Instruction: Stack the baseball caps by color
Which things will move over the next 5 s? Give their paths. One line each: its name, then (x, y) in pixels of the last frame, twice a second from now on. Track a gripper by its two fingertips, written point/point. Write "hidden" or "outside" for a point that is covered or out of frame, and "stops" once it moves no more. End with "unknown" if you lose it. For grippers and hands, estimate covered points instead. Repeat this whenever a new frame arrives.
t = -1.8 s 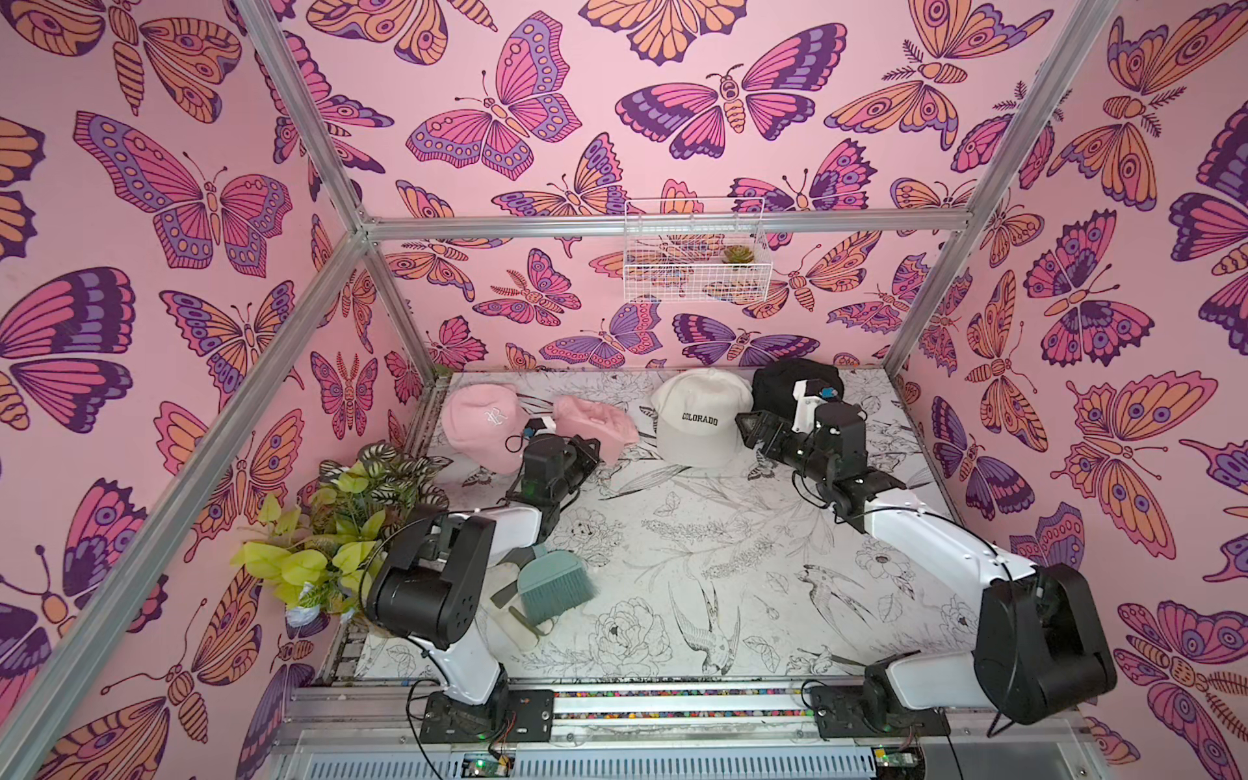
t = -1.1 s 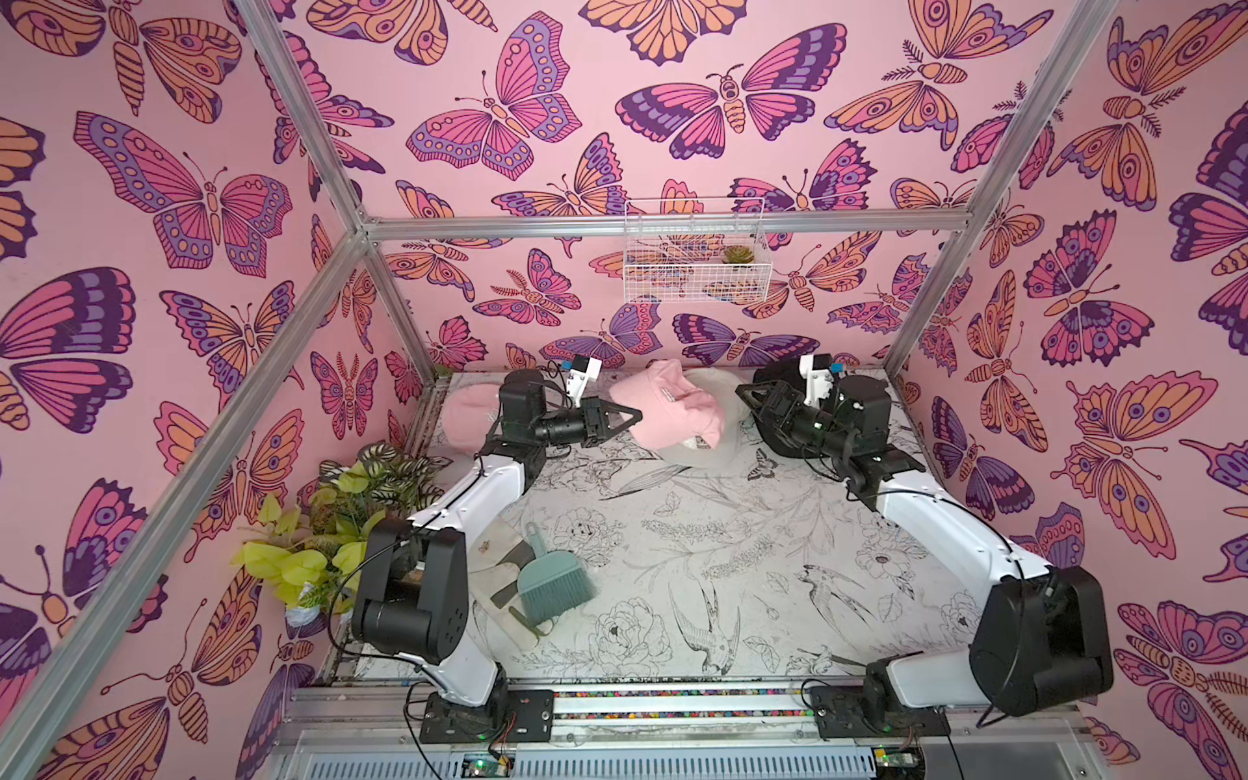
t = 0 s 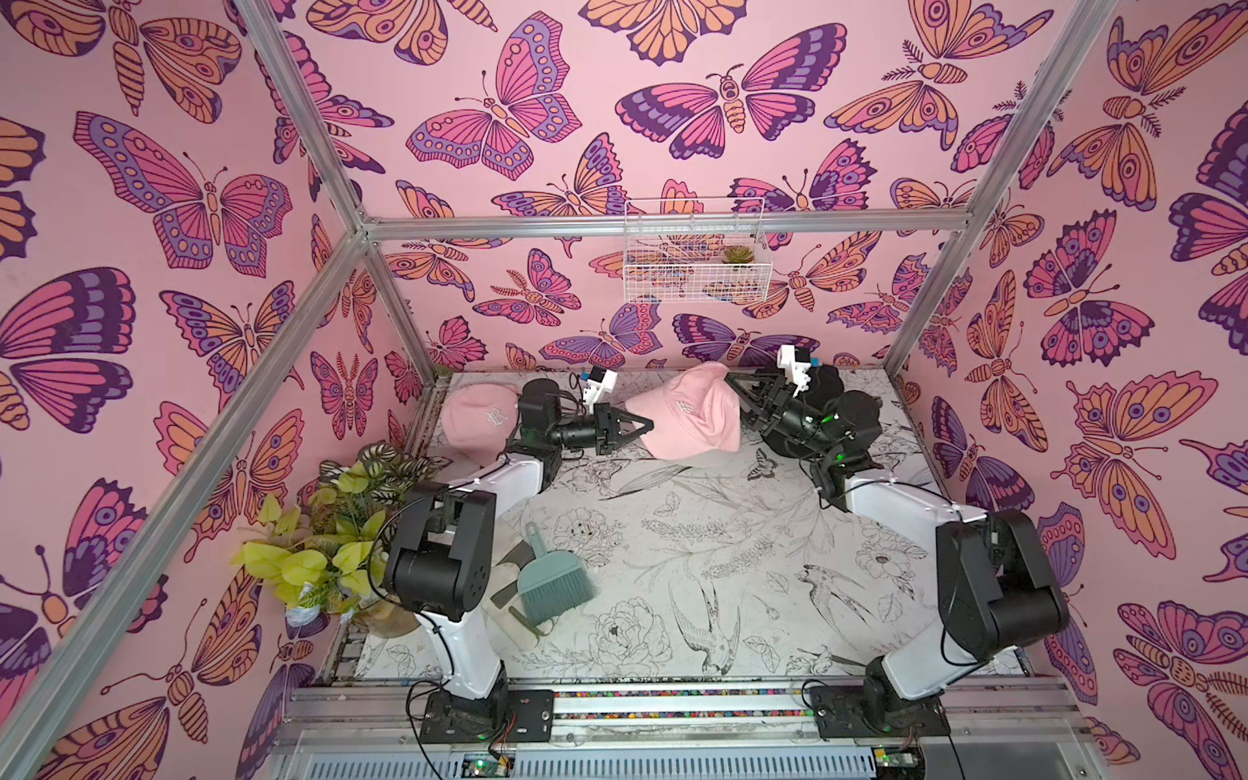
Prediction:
pink cap with LA logo: (684, 413) (688, 416) (691, 418) (706, 438) (716, 497) (720, 525) (723, 554) (701, 528) (693, 532) (692, 525) (692, 519)
robot's left gripper: (652, 426)/(652, 425) (656, 425)/(656, 424) (656, 429)/(656, 429) (635, 440)/(645, 431) (649, 439)/(660, 472) (683, 492)/(682, 537) (692, 504)/(691, 528) (676, 507)/(676, 508) (664, 502)/(664, 503) (649, 461)/(667, 473) (575, 452)/(615, 442)
robot's right gripper: (726, 377)/(722, 390) (719, 397)/(726, 412) (718, 397)/(719, 402) (718, 401)/(718, 400) (718, 510)/(717, 507) (729, 548)/(727, 545) (722, 549)/(721, 546) (728, 537)/(727, 535) (716, 526)/(714, 521) (698, 495)/(713, 473) (721, 434)/(760, 429)

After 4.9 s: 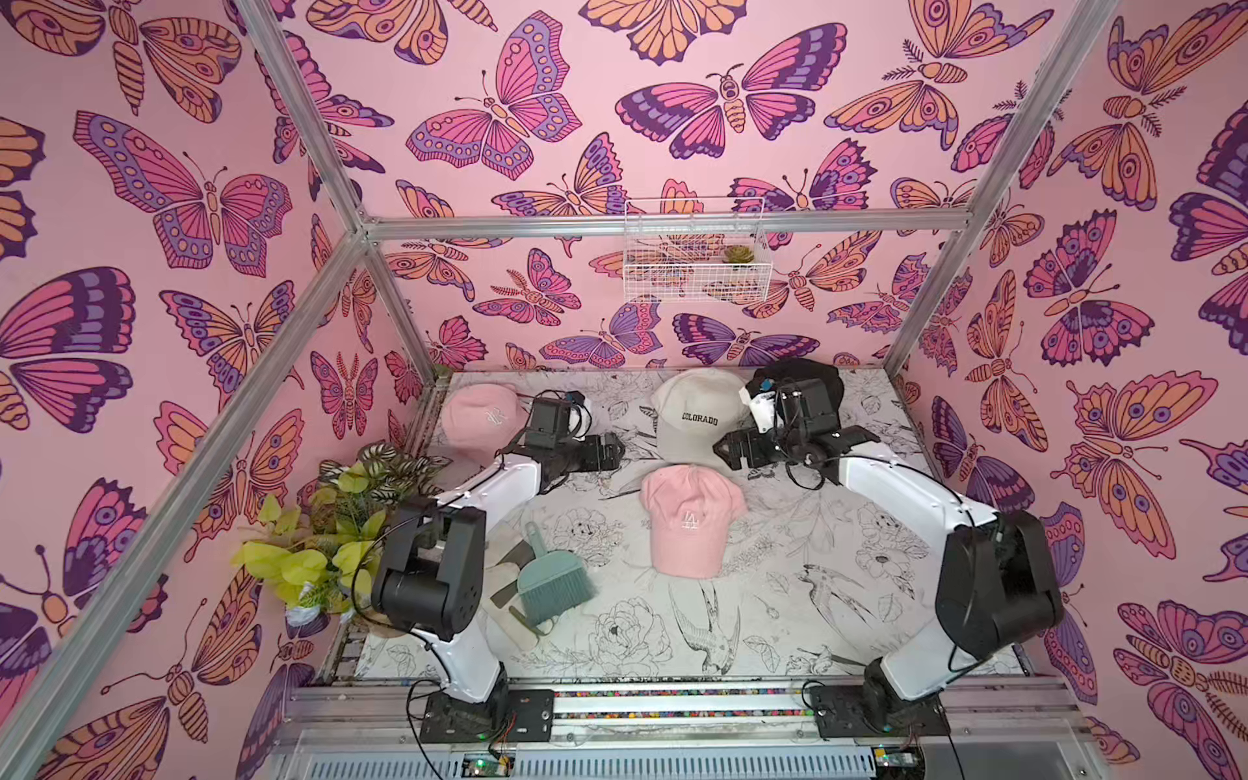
pink cap with R logo: (489, 425) (489, 425) (488, 422) (496, 404) (556, 374) (614, 376) (657, 377) (677, 380) (696, 382) (698, 391) (708, 414)
robot's left gripper: (585, 453)/(624, 450) (541, 477)/(567, 443) (527, 469)/(540, 433) (527, 434)/(528, 432) (562, 413)/(564, 412) (597, 405)/(598, 404) (616, 405)/(617, 404) (637, 409)/(637, 409) (643, 409)/(643, 408) (642, 412)/(642, 411) (615, 427)/(633, 413)
robot's right gripper: (714, 449)/(752, 439) (743, 412)/(787, 413) (762, 413)/(812, 413) (766, 421)/(816, 419) (779, 422)/(828, 430) (775, 395)/(806, 412) (764, 375)/(776, 392) (744, 369)/(745, 384) (737, 360)/(732, 368) (734, 364)/(732, 365) (727, 385)/(727, 384)

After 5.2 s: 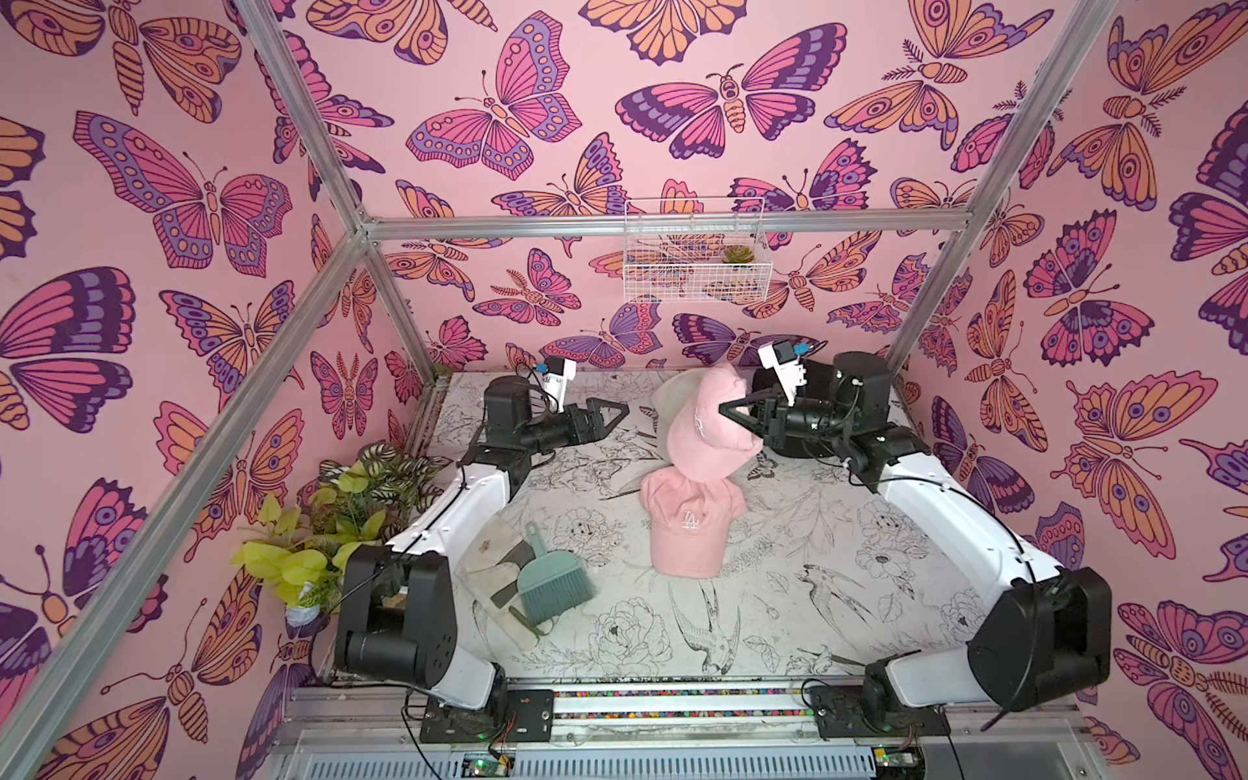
pink cap with R logo: (712, 423) (679, 525) (702, 546) (702, 549) (683, 543) (652, 538) (657, 528) (688, 518) (694, 510) (692, 526) (681, 501)
robot's left gripper: (602, 416)/(627, 410) (631, 427)/(645, 463) (664, 495)/(663, 544) (677, 506)/(678, 533) (660, 502)/(660, 503) (654, 489)/(654, 490) (656, 481)/(656, 481) (659, 469)/(659, 469) (663, 456)/(663, 456) (653, 484)/(653, 484) (644, 464)/(644, 464)
robot's right gripper: (721, 407)/(721, 406) (700, 514)/(699, 510) (717, 546)/(715, 542) (717, 551)/(715, 548) (717, 544)/(714, 535) (717, 550)/(710, 525) (714, 538)/(713, 536) (737, 504)/(736, 502) (739, 488)/(738, 487) (731, 496)/(732, 495) (721, 472)/(721, 470)

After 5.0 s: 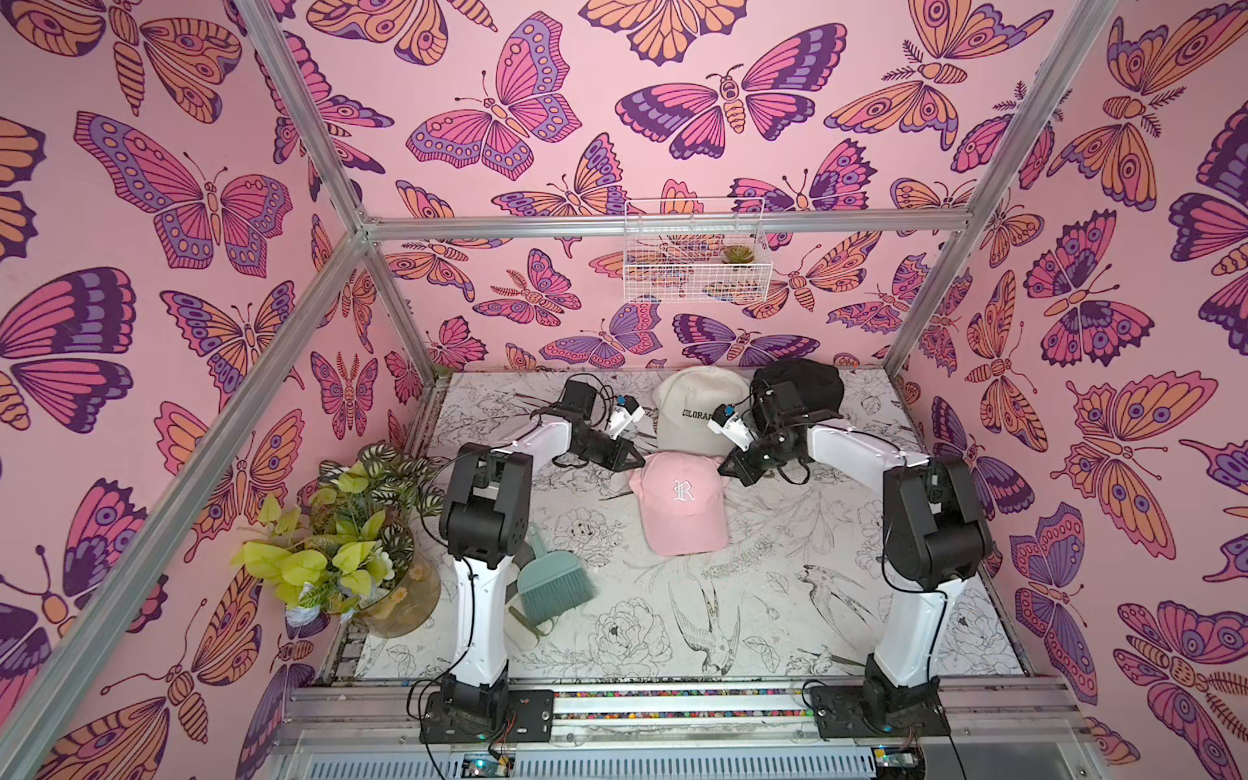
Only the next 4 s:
robot's left gripper: (644, 464)/(644, 464) (625, 440)/(643, 446) (546, 423)/(588, 428) (491, 465)/(538, 469) (493, 487)/(538, 487) (481, 483)/(529, 478) stops
robot's right gripper: (721, 472)/(722, 470) (718, 460)/(728, 452) (759, 438)/(801, 428) (826, 453)/(878, 460) (829, 464)/(880, 473) (818, 477)/(867, 483) stops

